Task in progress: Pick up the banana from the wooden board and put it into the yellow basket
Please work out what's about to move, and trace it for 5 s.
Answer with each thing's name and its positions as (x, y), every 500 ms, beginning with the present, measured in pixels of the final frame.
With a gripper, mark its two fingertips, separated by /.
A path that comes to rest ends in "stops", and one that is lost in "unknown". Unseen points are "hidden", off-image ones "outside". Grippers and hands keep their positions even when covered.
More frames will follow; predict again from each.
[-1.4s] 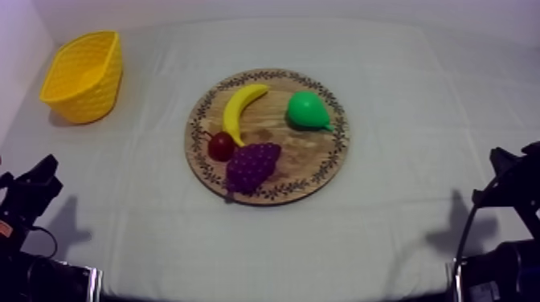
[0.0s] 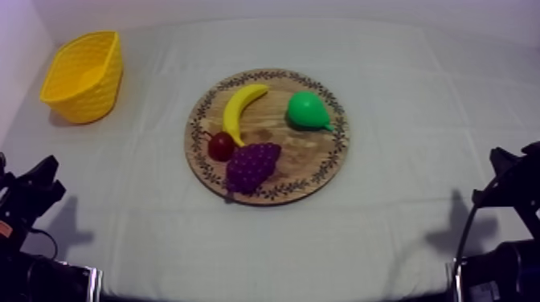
yellow banana: (239, 109) (239, 109) (239, 109) (239, 109) (239, 109) (239, 109) (239, 109) (239, 109) (237, 109) (235, 109) (165, 32)
robot's left gripper: (55, 161)/(55, 161) (26, 134)/(26, 134) (17, 36)/(17, 36) outside (181, 42)/(181, 42) (195, 57)/(236, 67) (197, 66)/(249, 78) (214, 91)/(260, 103) (221, 105)/(260, 116) (229, 111)/(246, 115) (184, 35)/(203, 37)

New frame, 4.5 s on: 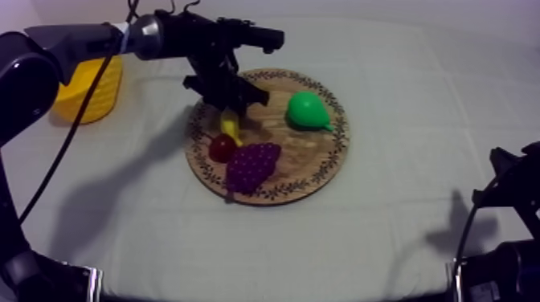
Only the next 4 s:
yellow banana: (235, 109) (165, 32) (92, 11) (68, 34) (79, 60) (89, 80) stops
red cherry: (222, 148) (220, 145) (219, 135) (219, 129) (219, 127) (220, 124) (224, 114) (226, 107) (224, 109)
robot's left gripper: (229, 111)/(246, 115) (184, 35)/(203, 37) outside (45, 39)/(60, 36) (23, 38)/(54, 33) (5, 10)/(19, 4) outside (25, 136)/(25, 135) (52, 161)/(53, 161)

